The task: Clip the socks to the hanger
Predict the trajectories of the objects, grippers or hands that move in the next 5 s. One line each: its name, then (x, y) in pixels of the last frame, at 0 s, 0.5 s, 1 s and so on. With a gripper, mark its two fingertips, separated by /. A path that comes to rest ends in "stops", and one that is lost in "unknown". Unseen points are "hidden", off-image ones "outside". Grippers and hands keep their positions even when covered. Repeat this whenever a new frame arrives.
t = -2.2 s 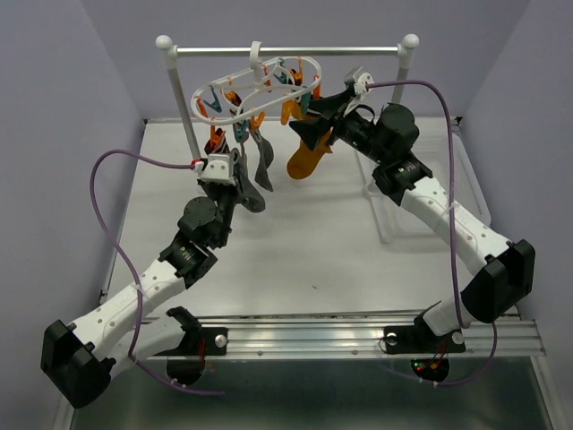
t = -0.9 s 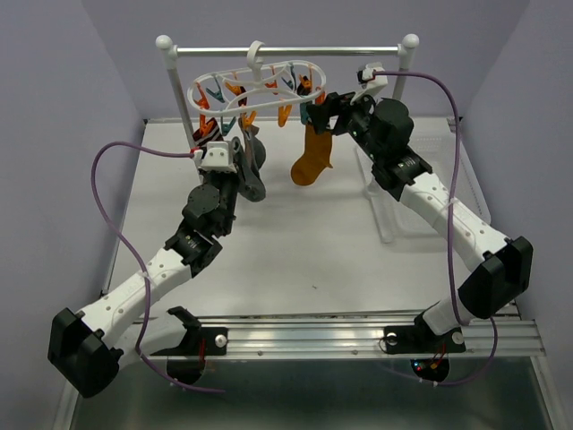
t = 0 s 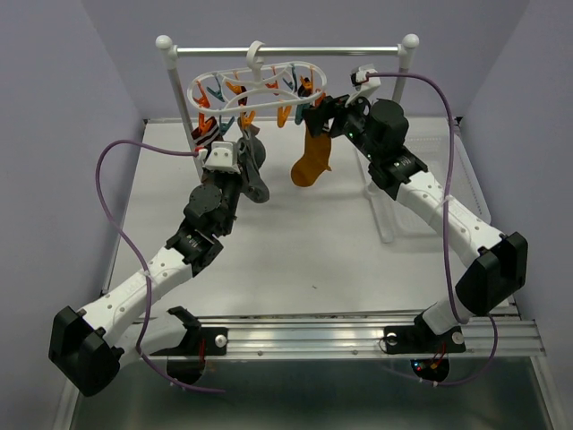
robot's right gripper: (301, 110)/(327, 101) (294, 113)/(317, 104) (313, 106)/(342, 97) (296, 125)/(319, 111) (290, 119)/(312, 109) (288, 114)/(308, 103) (289, 108)/(309, 96) (291, 106)/(310, 95) stops

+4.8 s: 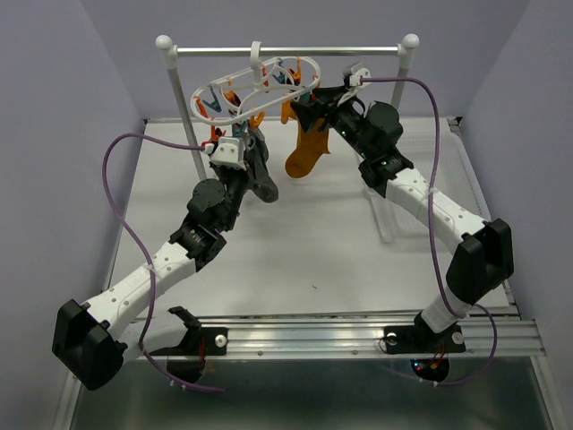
grey sock: (260, 176) (260, 176) (260, 176) (261, 176) (261, 176) (267, 180) (295, 206) (313, 196) (313, 183) (311, 176) (308, 172)
robot's left gripper: (251, 150)/(252, 150) (250, 150)/(251, 150) (250, 150)/(251, 150) (250, 150)/(251, 150) (250, 150)/(251, 150) (250, 150)/(251, 150) (287, 177)/(287, 178) (315, 177)/(316, 178) (312, 158)/(312, 158) (306, 150)/(307, 150) (309, 146)/(310, 146)
robot's right gripper: (292, 101)/(313, 89) (289, 104)/(309, 93) (287, 102)/(307, 90) (287, 101)/(303, 90) (293, 97)/(299, 93) (296, 95)/(302, 92) (297, 96)/(303, 95) (299, 98)/(305, 96) (298, 104)/(304, 102) stops

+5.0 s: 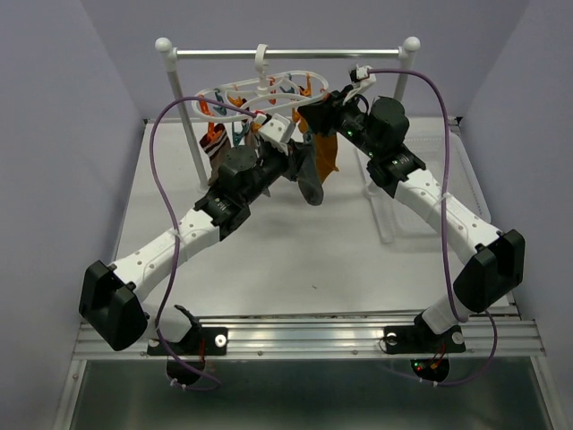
grey sock: (308, 172) (309, 170) (309, 167) (310, 166) (310, 165) (308, 166) (307, 162) (307, 161) (309, 153) (308, 148) (307, 143)
robot's left gripper: (309, 145)/(310, 146) (311, 145)/(312, 145) (312, 140)/(312, 141) (312, 140)/(313, 141) (312, 139)/(313, 139) (310, 134)/(311, 134) (308, 133)/(309, 134) (287, 124)/(318, 139) (258, 145)/(291, 154) (189, 206)/(219, 194) (164, 205)/(193, 186)
robot's right gripper: (298, 108)/(303, 105) (297, 110)/(303, 107) (299, 109)/(304, 107) (301, 109)/(306, 107) (302, 109)/(307, 107) (302, 109)/(308, 107) (292, 115)/(316, 107) (300, 118)/(325, 109) (314, 140)/(339, 131) (387, 156)/(418, 171) (451, 181)/(477, 204)

